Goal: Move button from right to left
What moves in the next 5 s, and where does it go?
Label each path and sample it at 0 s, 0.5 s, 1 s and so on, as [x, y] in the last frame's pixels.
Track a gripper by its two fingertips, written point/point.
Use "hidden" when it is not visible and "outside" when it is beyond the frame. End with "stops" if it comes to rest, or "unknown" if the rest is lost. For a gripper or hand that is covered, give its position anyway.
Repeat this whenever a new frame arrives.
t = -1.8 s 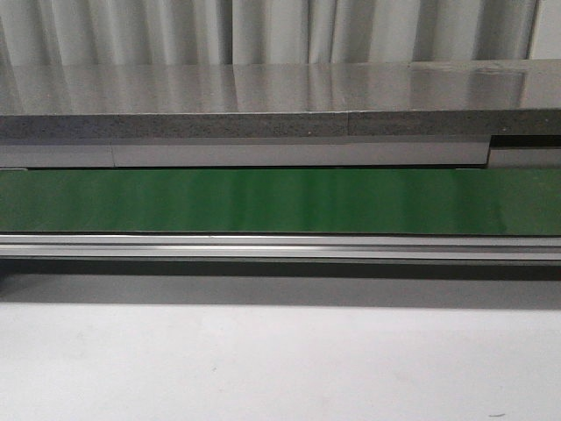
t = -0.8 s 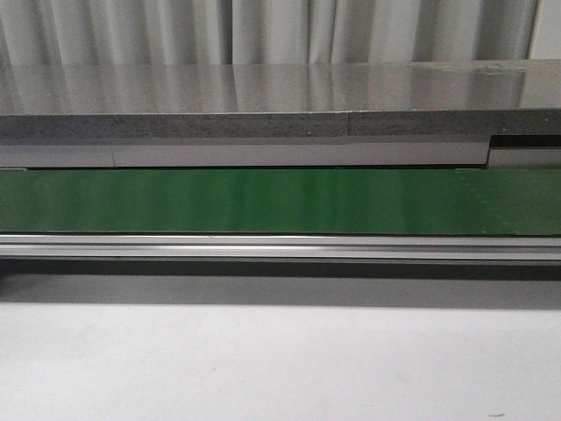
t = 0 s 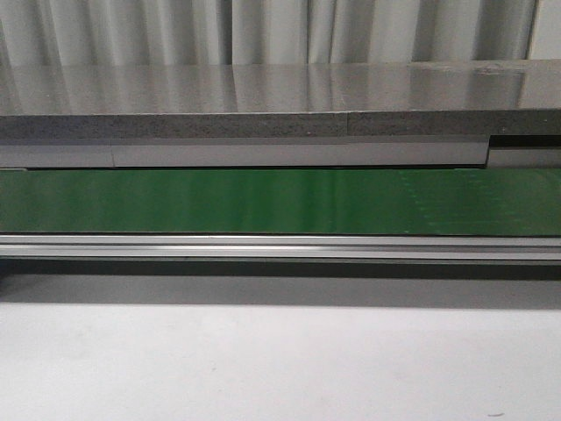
black push button with yellow cap: hidden [559, 191] [543, 190] [503, 190] [461, 190] [419, 190] [376, 190] [335, 190] [294, 190] [253, 190] [212, 190]

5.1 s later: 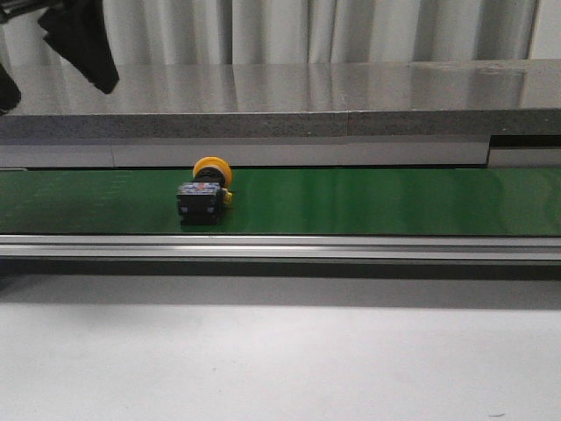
black push button with yellow cap: [204, 190] [164, 190] [131, 190] [112, 175] [102, 151] hidden hidden hidden hidden hidden hidden
black robot gripper: [7, 111]/[109, 92] [53, 158]/[156, 154] [77, 187]/[156, 185] [87, 191]/[127, 194] [76, 167]/[117, 169] outside outside outside outside outside outside

